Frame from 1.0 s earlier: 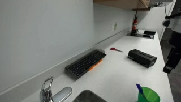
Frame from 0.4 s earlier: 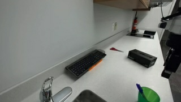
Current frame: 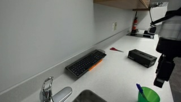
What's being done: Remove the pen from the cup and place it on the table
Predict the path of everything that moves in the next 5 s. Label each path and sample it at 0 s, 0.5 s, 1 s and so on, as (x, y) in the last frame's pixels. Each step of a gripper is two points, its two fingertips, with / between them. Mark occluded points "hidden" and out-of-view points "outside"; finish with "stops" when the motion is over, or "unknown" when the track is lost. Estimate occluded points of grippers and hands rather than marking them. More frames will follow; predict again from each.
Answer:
gray pen with blue cap: (143, 95) (143, 95) (143, 95) (143, 95) (143, 96) (143, 92) (150, 67) (140, 71) (130, 77) (123, 79) (123, 79)
black robot gripper: (158, 86)/(158, 74) (147, 89)/(149, 77) (142, 91)/(144, 81) (137, 91)/(143, 84) (136, 89)/(139, 86) (136, 82)/(139, 80) (145, 58)/(148, 57) (136, 63)/(139, 62) (125, 69)/(128, 68) (118, 66)/(125, 65) (115, 64)/(125, 62)

